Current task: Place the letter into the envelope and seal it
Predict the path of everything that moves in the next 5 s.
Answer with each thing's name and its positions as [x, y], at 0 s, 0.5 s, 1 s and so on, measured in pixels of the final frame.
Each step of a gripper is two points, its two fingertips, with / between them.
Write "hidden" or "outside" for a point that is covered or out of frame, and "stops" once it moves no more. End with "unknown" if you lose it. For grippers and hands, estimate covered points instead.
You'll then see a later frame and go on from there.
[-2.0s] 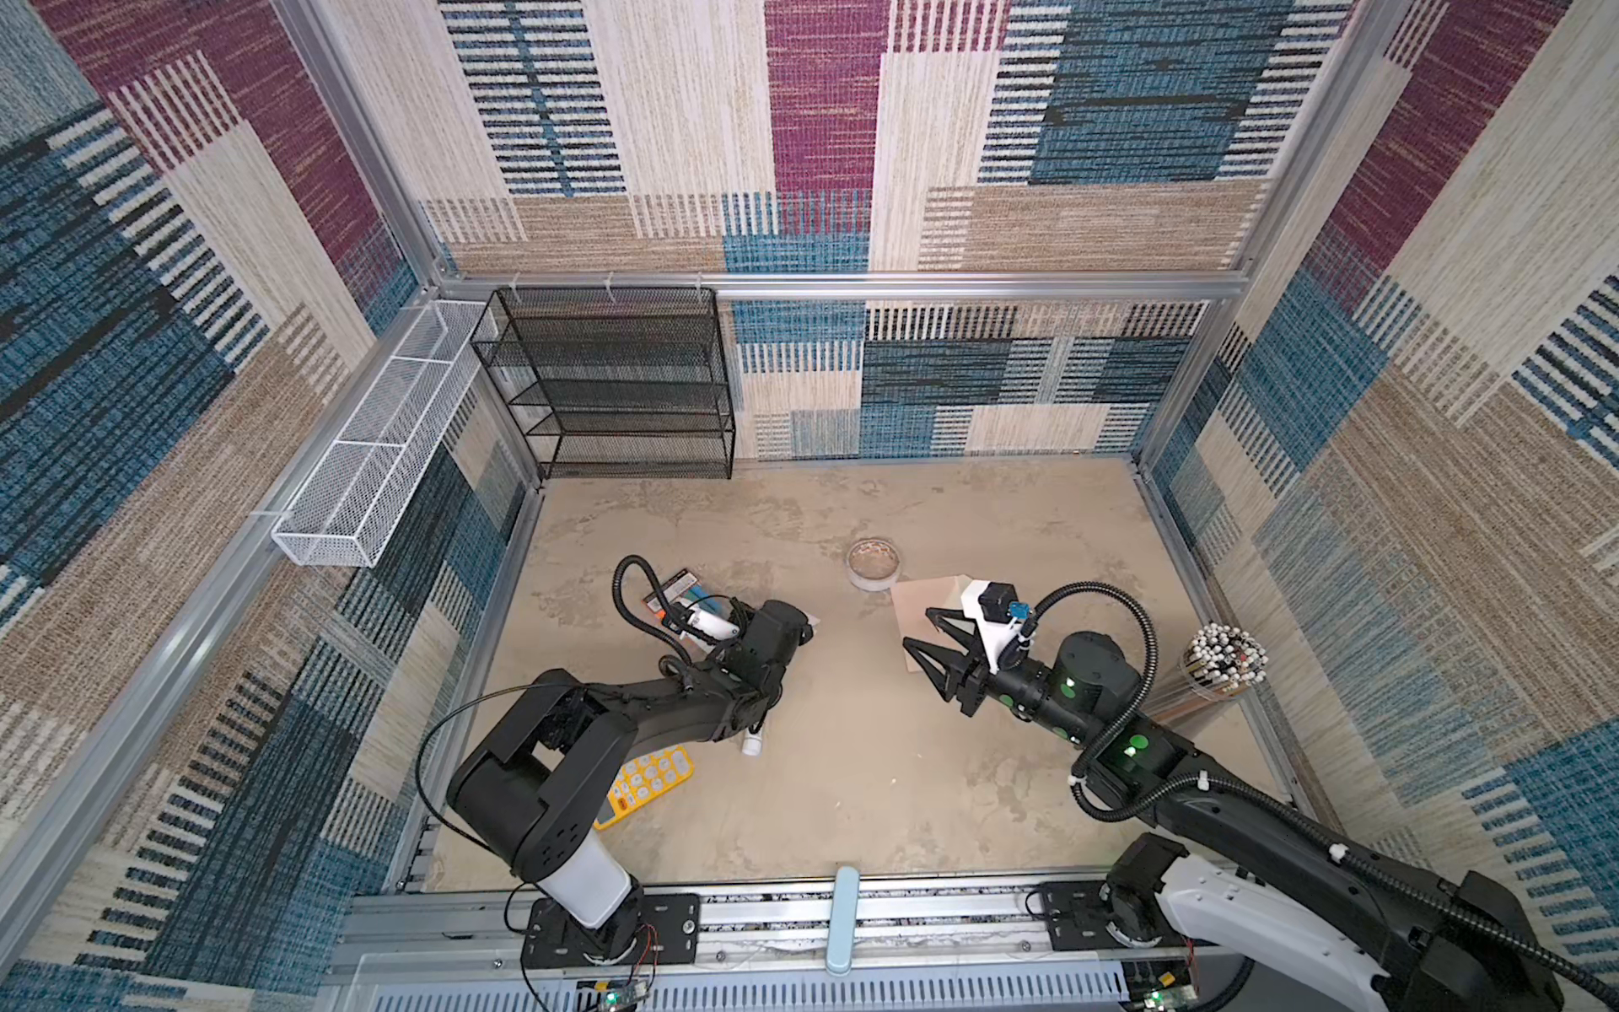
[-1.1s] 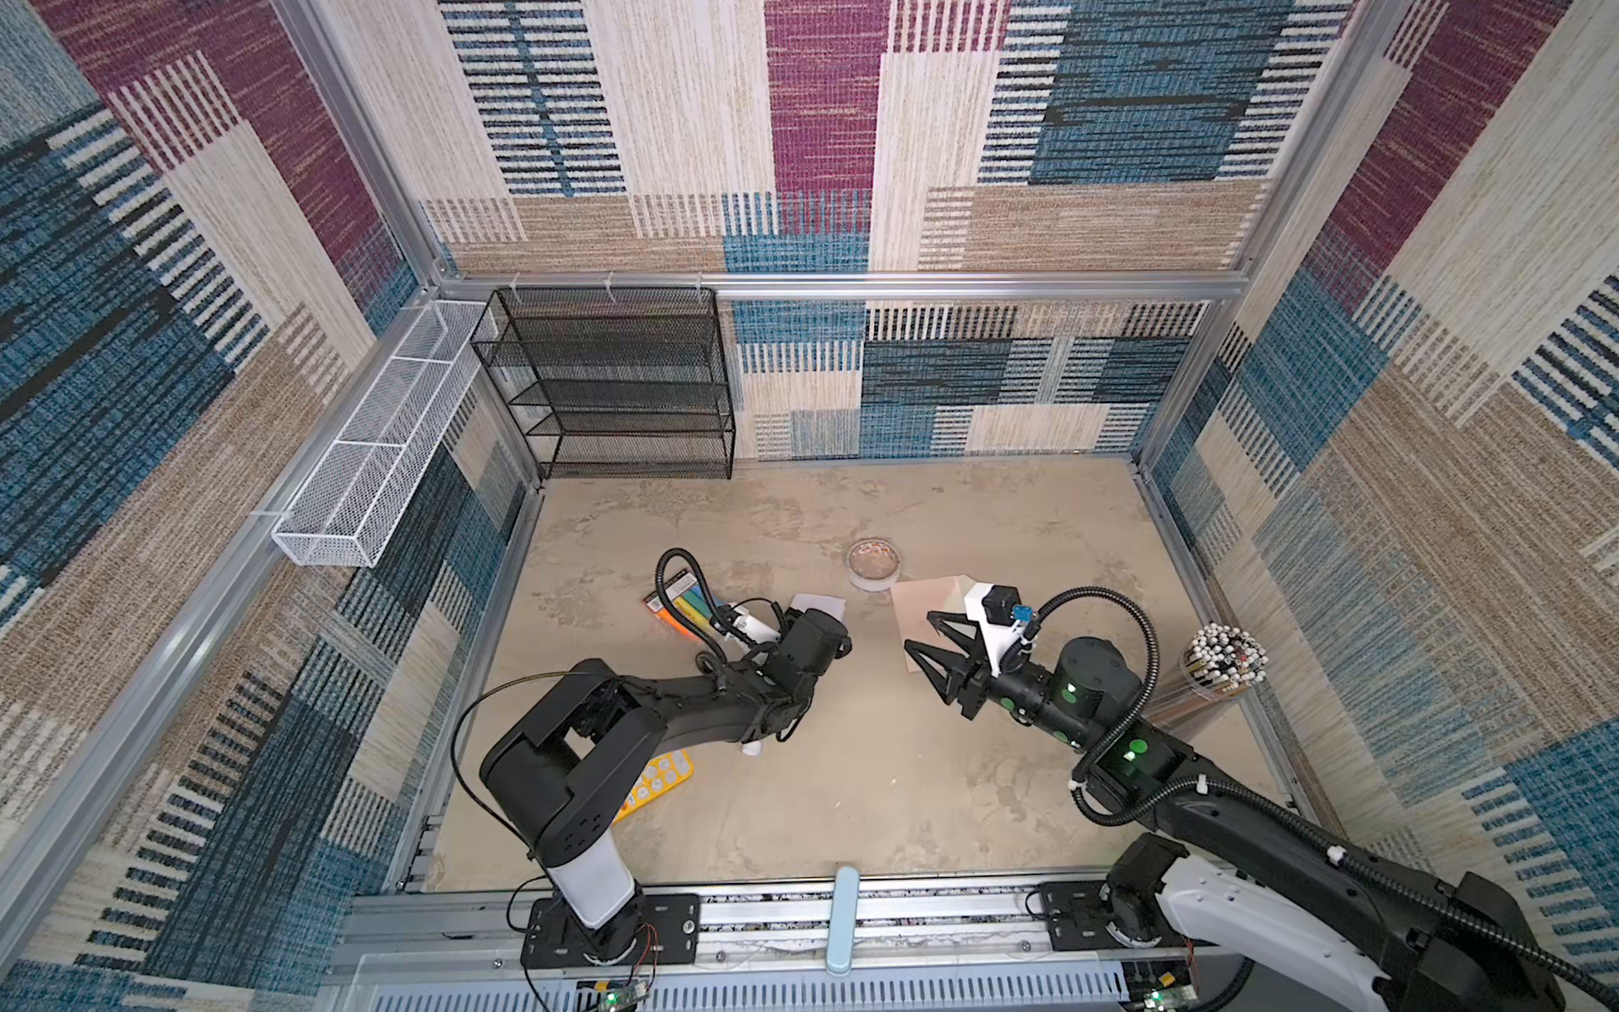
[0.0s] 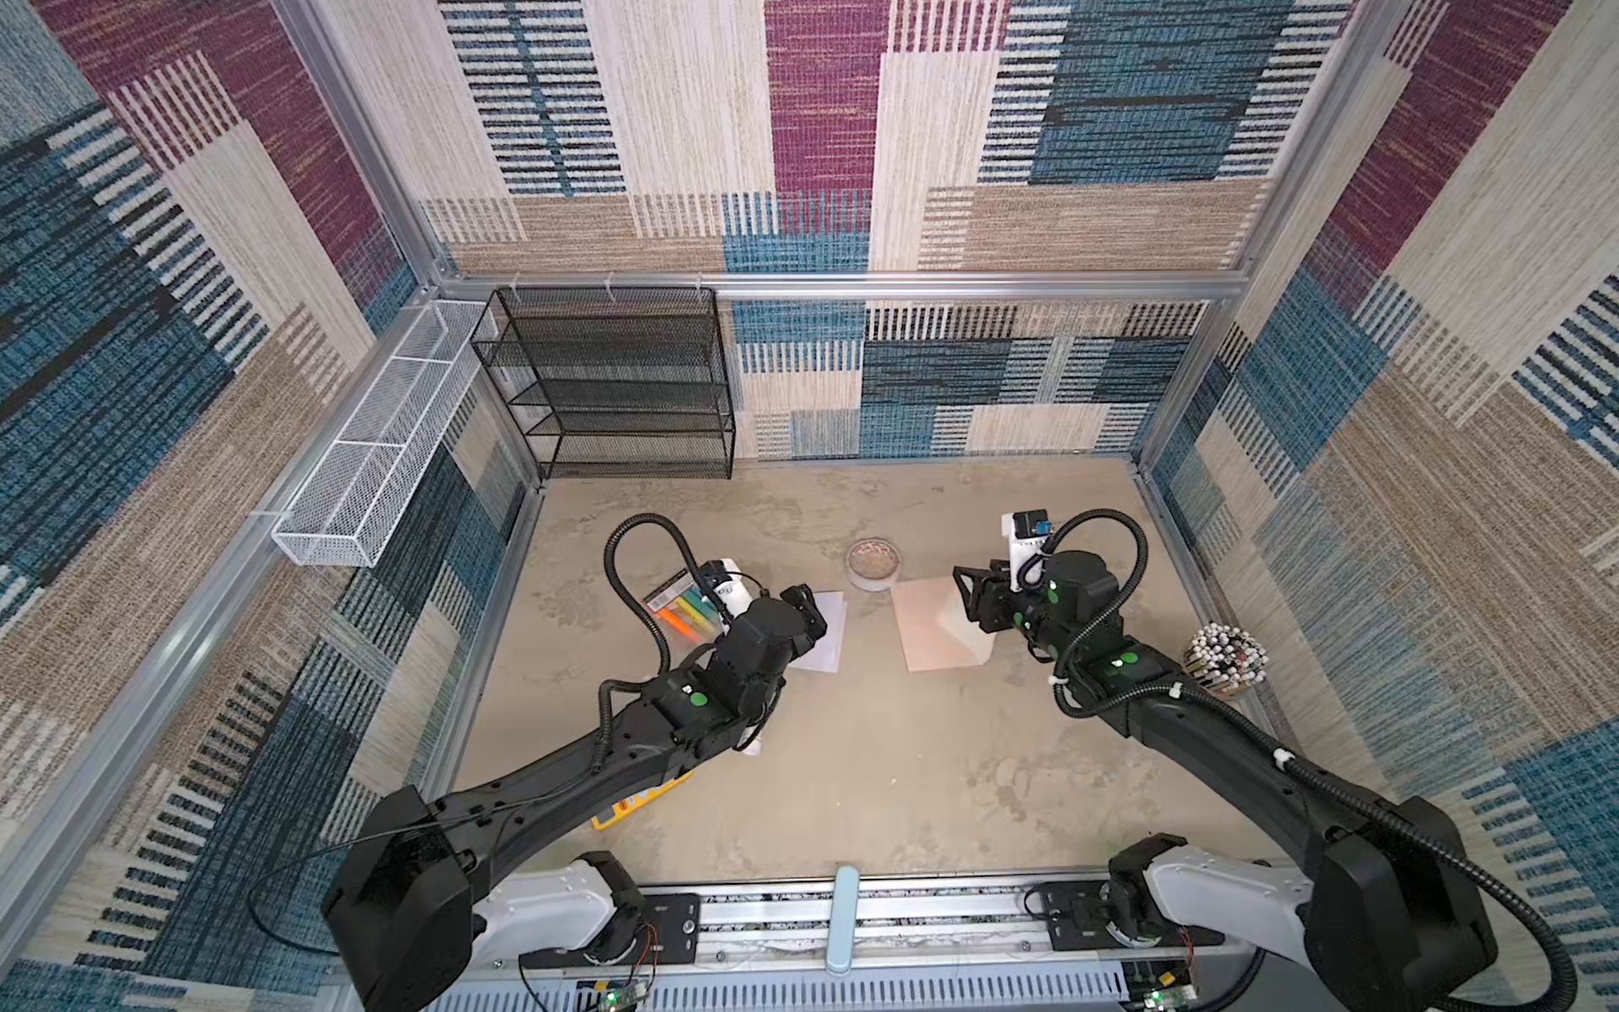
peach envelope: [944, 622] [944, 622] [944, 622] [944, 622] [944, 622] [942, 621] [946, 627] [921, 673] [892, 716] [885, 729] [883, 734]
robot's left gripper: [764, 618]/[808, 589] [768, 628]/[821, 627] [758, 631]/[812, 632] [751, 628]/[805, 630] [751, 628]/[806, 629] [747, 633]/[801, 634] [745, 629]/[800, 631] [736, 628]/[792, 630] stops
robot's right gripper: [957, 570]/[993, 565] [986, 595]/[1019, 601] [975, 605]/[999, 611] [980, 581]/[1010, 588] [983, 612]/[1011, 621] [982, 624]/[989, 626] [980, 624]/[981, 625] [957, 672]/[958, 672] [937, 717]/[937, 717] [926, 729]/[936, 733] [928, 707]/[957, 718]

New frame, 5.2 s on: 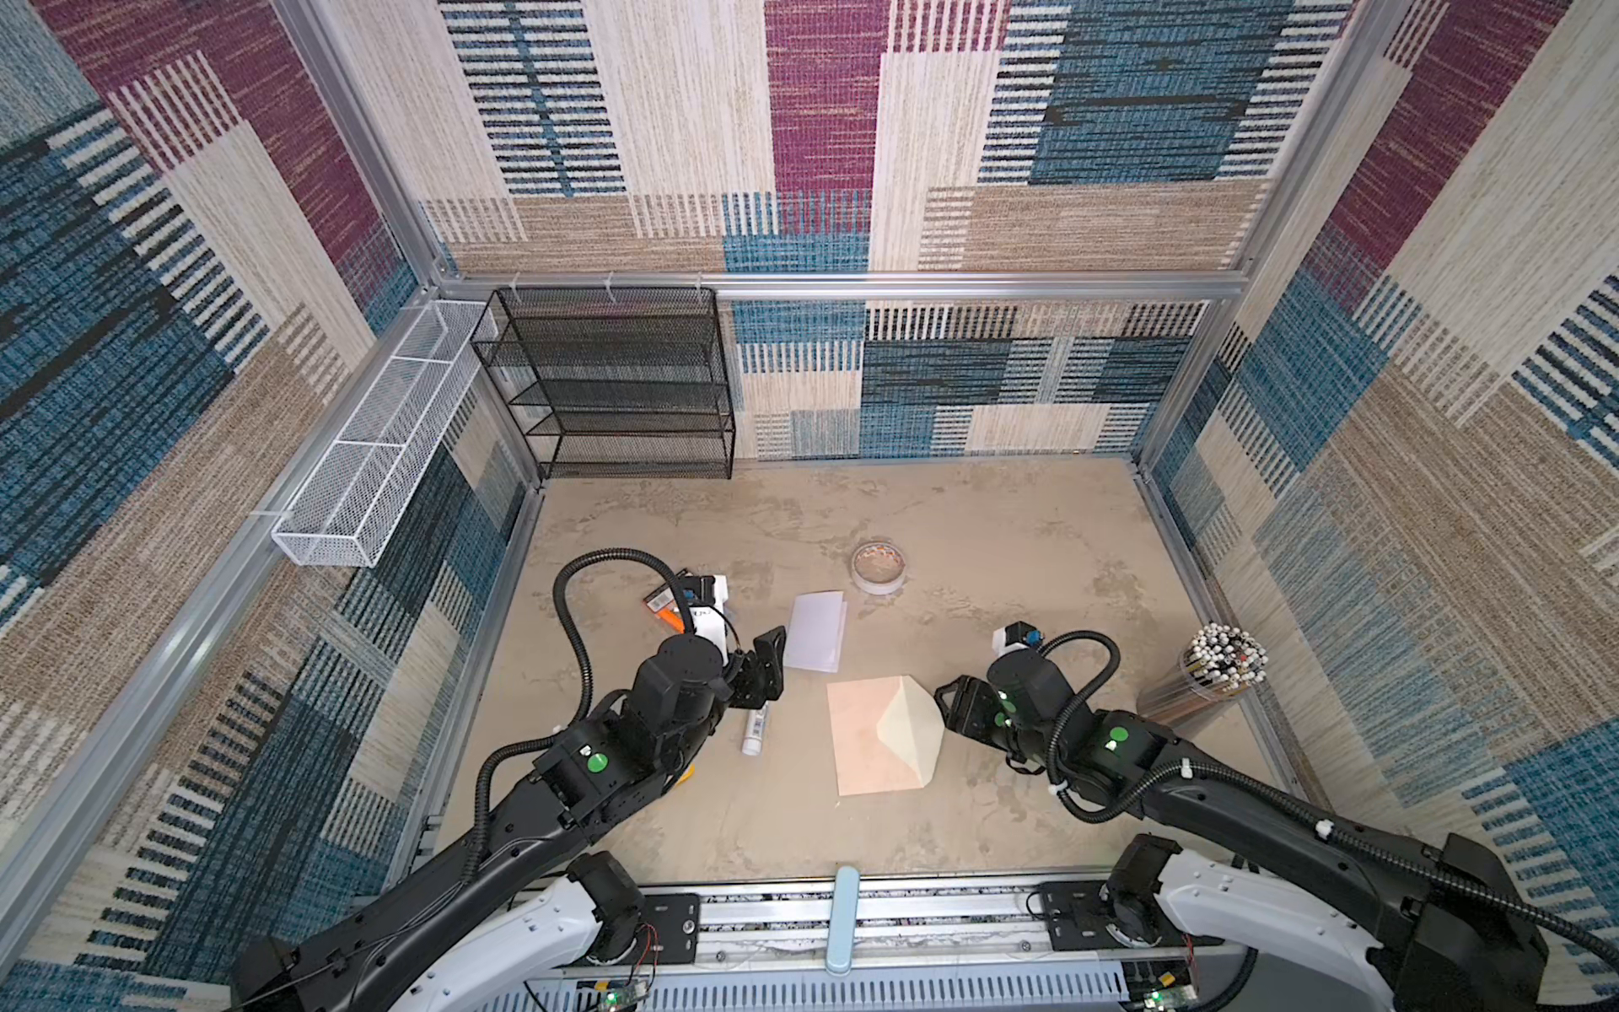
white folded letter: [817, 630] [817, 630] [817, 630] [817, 630] [815, 631] [814, 619] [822, 588] [833, 560] [840, 564] stops
robot's left gripper: [726, 629]/[782, 631] [720, 627]/[777, 628] [716, 634]/[770, 630] [713, 637]/[764, 632] [713, 636]/[764, 630] [709, 634]/[760, 627] [723, 612]/[769, 603] [778, 576]/[806, 569] [812, 558]/[821, 555] stops
robot's right gripper: [937, 693]/[971, 706] [909, 613]/[954, 622] [837, 603]/[872, 607] [819, 618]/[845, 624] [818, 628]/[834, 632] [822, 629]/[824, 629] [832, 570]/[833, 570] [850, 554]/[851, 554] [846, 568]/[848, 568] [857, 571]/[858, 571] [863, 580]/[883, 581]

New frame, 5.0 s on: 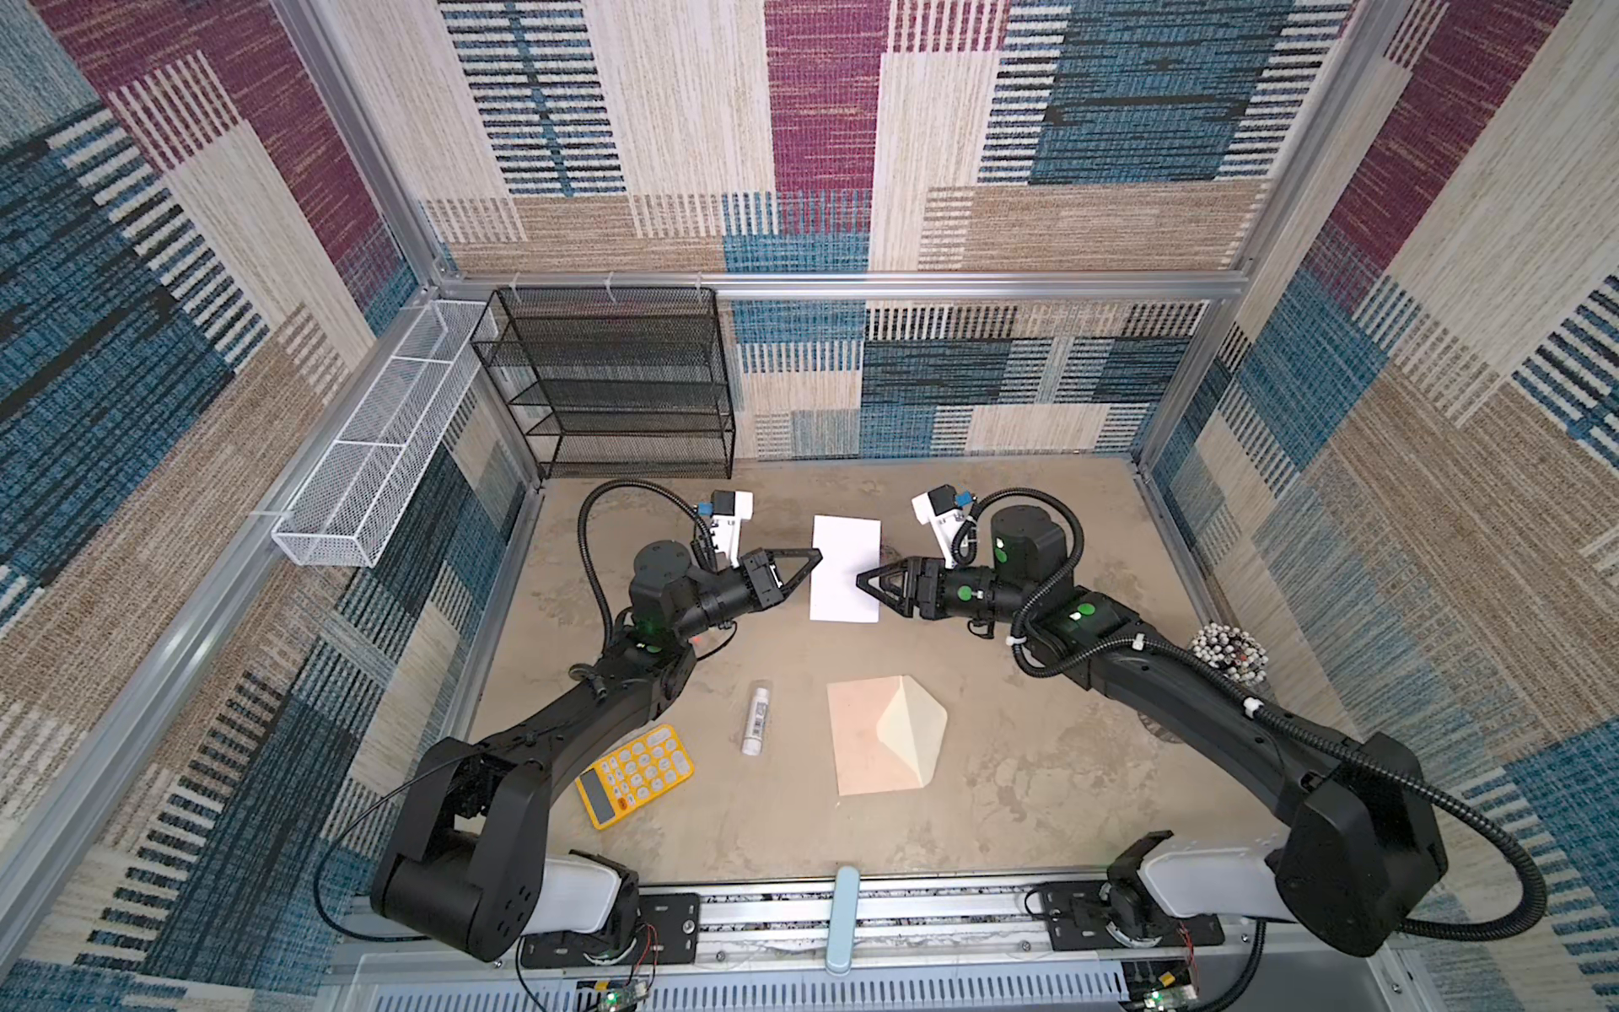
white folded letter: [845, 569] [848, 564] [850, 565] [853, 569] [855, 571] [872, 582] [889, 594] [923, 666] [935, 706] [936, 711] [937, 721]
robot's left gripper: [819, 555]/[819, 555] [820, 555]/[821, 554] [821, 552]/[822, 552] [824, 554]/[824, 554] [825, 555]/[825, 555] [824, 556]/[824, 556] [798, 574]/[818, 571] [823, 670]/[849, 669] [831, 718]/[856, 716] [842, 728]/[864, 725] [842, 741]/[860, 738]
robot's right gripper: [860, 579]/[880, 579] [869, 590]/[881, 590] [863, 585]/[869, 586] [860, 579]/[862, 580] [847, 579]/[847, 581] [841, 580]/[841, 580] [866, 587]/[866, 587] [919, 689]/[920, 689] [930, 721]/[930, 721] stops

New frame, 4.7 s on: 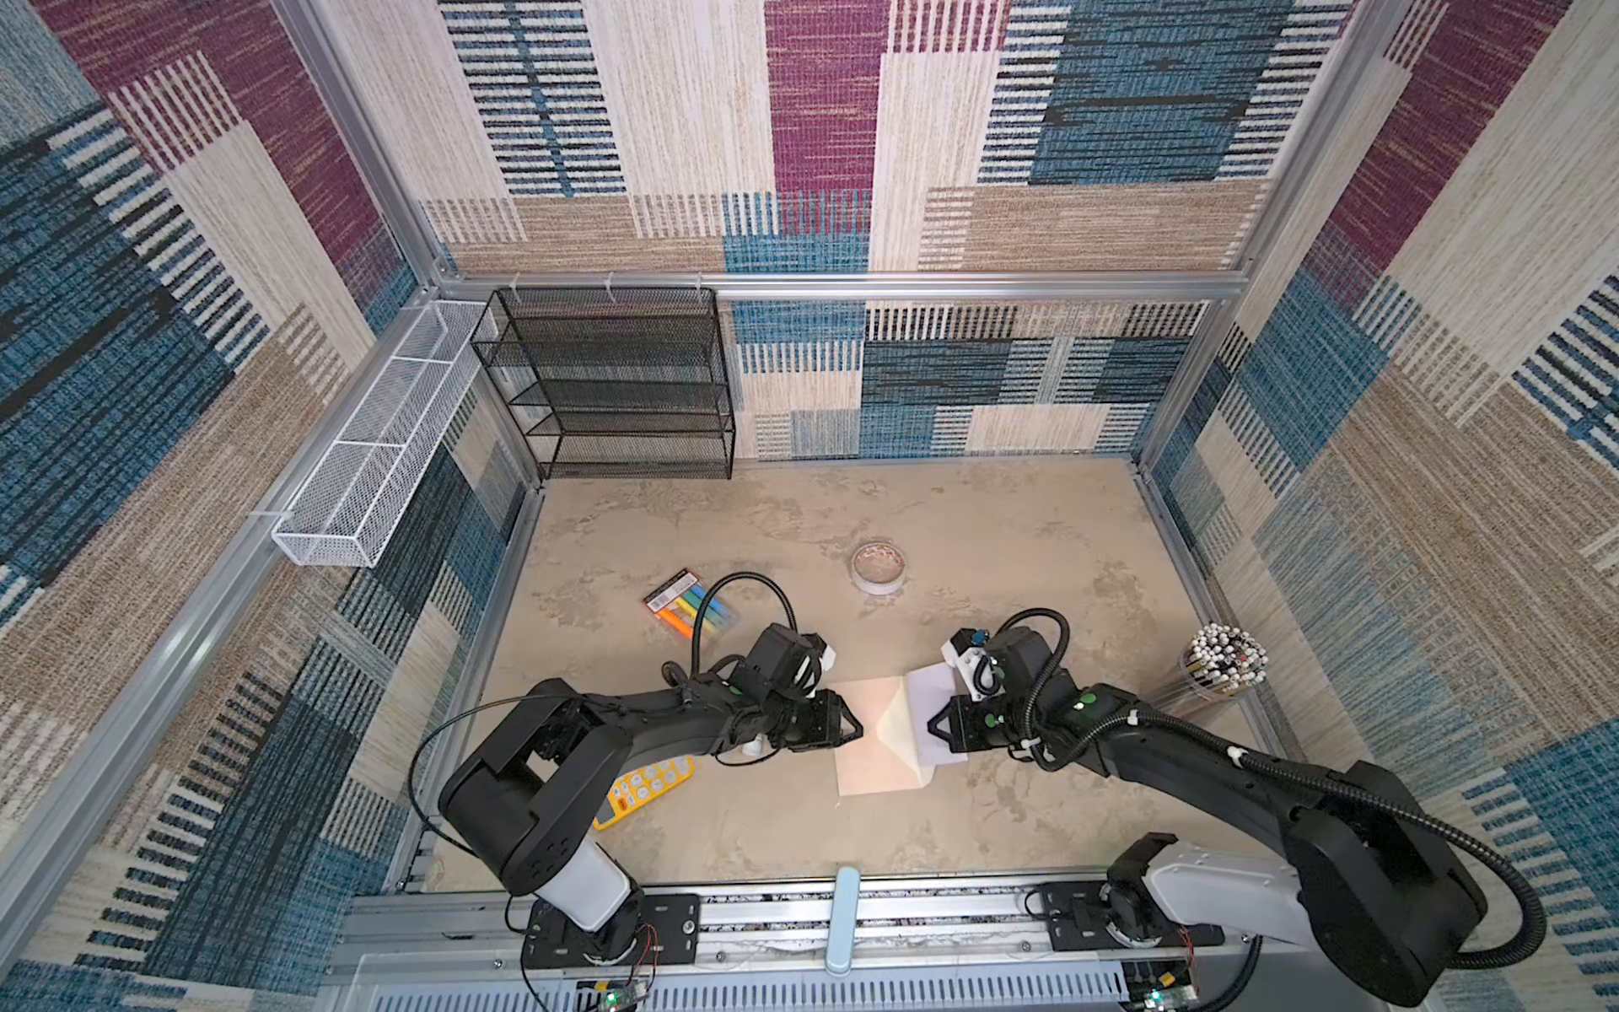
white folded letter: [936, 716] [938, 725] [933, 732] [934, 741] [940, 748] [948, 753] [947, 755] [940, 752] stops
robot's right gripper: [930, 727]/[931, 727] [933, 737]/[934, 737] [933, 745]/[934, 745] [939, 754]/[939, 754] [943, 760]/[944, 760] [950, 769]/[951, 769] [951, 773]/[952, 773] [943, 763]/[944, 763] [932, 762]/[932, 762] [923, 762]/[924, 763] [915, 752]/[932, 757]

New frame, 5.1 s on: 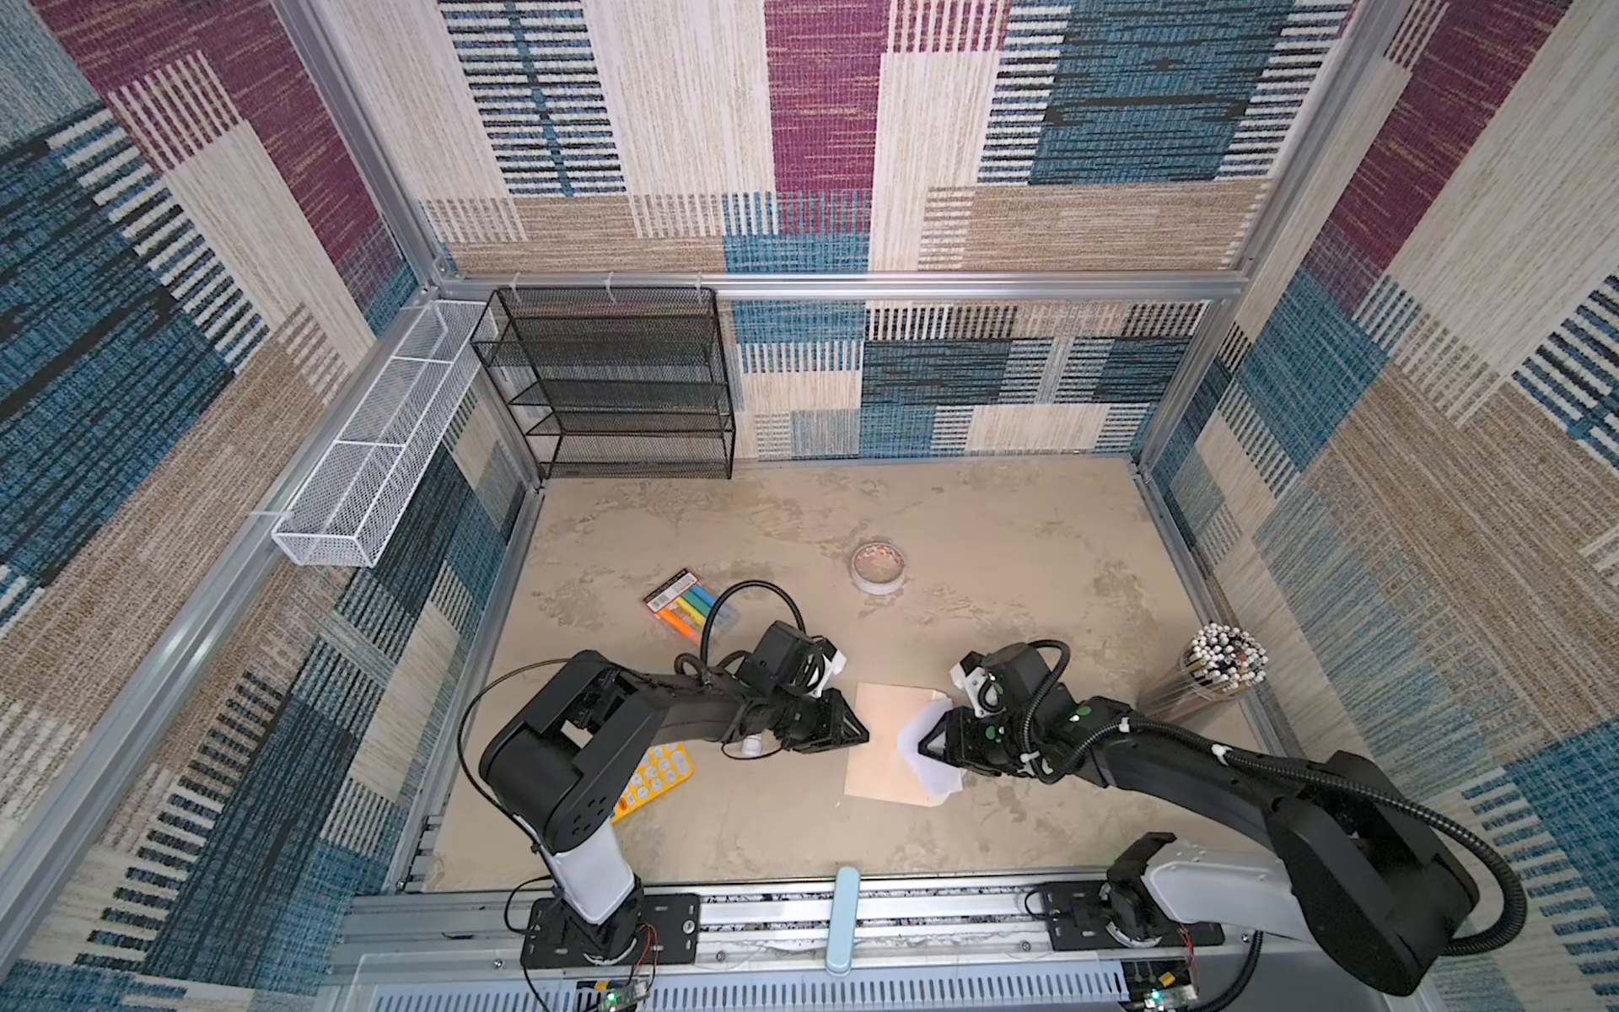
white folded letter: [928, 751] [926, 754] [926, 754] [926, 752] [918, 749] [912, 745] [911, 748] [907, 737] stops
robot's right gripper: [920, 749]/[941, 755] [938, 760]/[942, 762] [944, 762]/[945, 763] [939, 756]/[939, 757] [935, 754]/[935, 754] [930, 753]/[930, 754] [918, 757]/[919, 757] [920, 742]/[920, 743] stops

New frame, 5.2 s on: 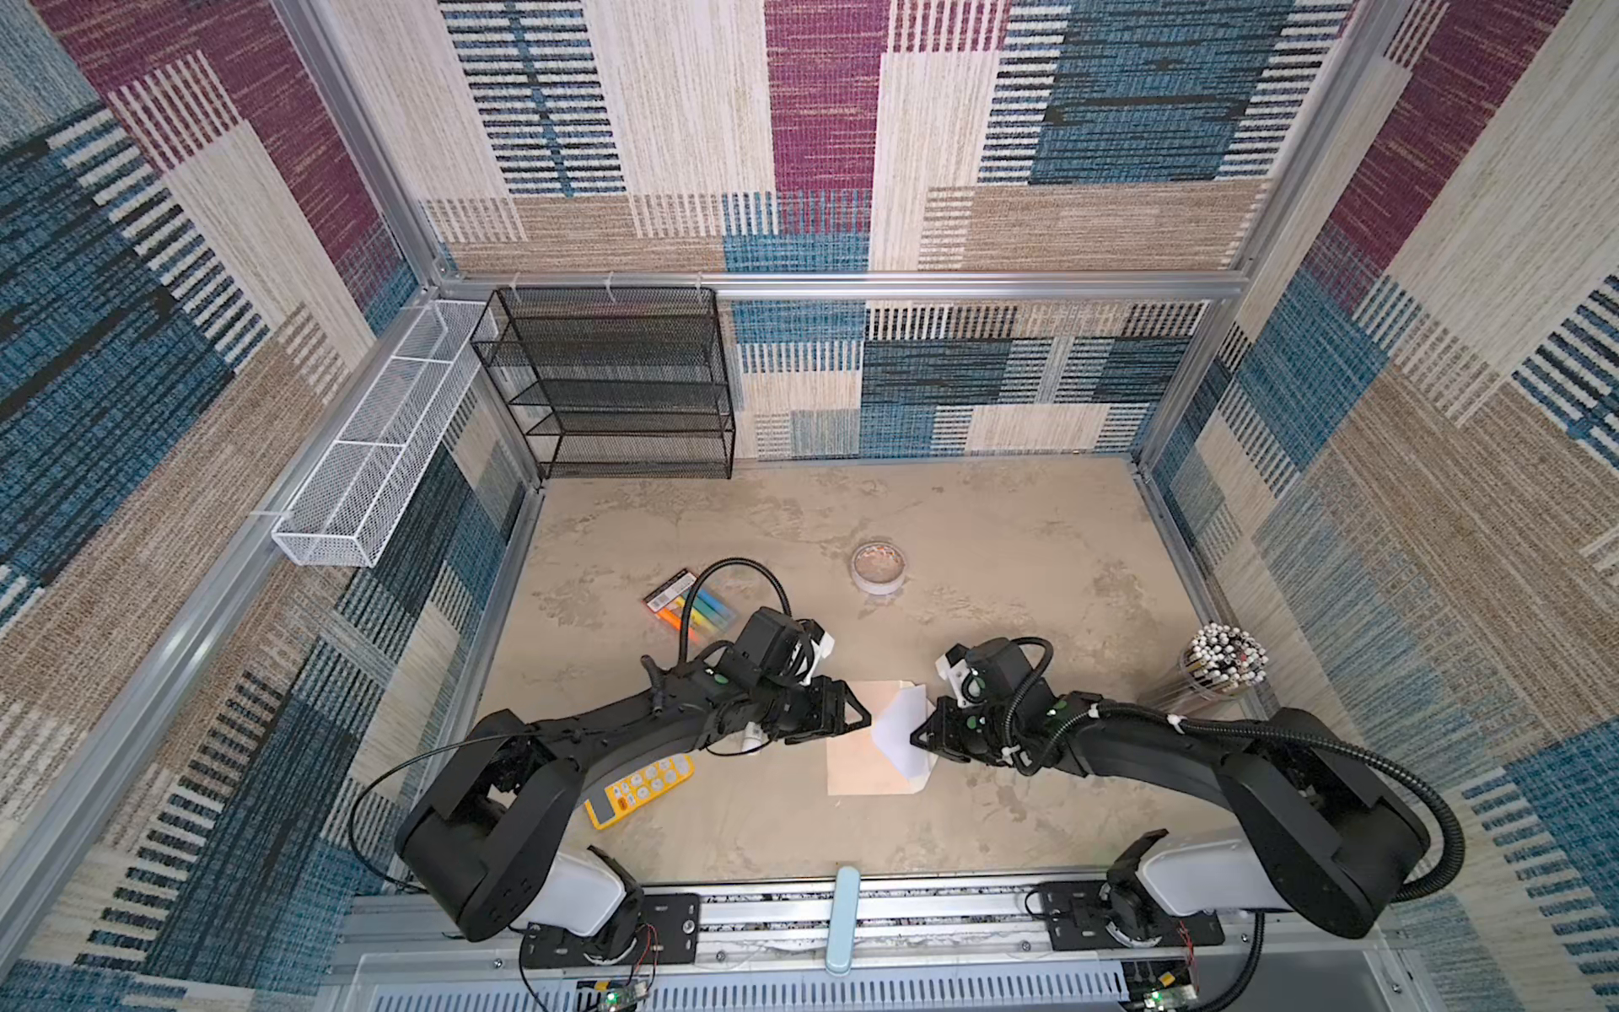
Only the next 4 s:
robot's left gripper: [839, 729]/[870, 722] [831, 752]/[858, 745] [839, 747]/[867, 740] [843, 747]/[869, 740] [832, 747]/[859, 741] [829, 748]/[856, 741] [835, 759]/[859, 753] stops

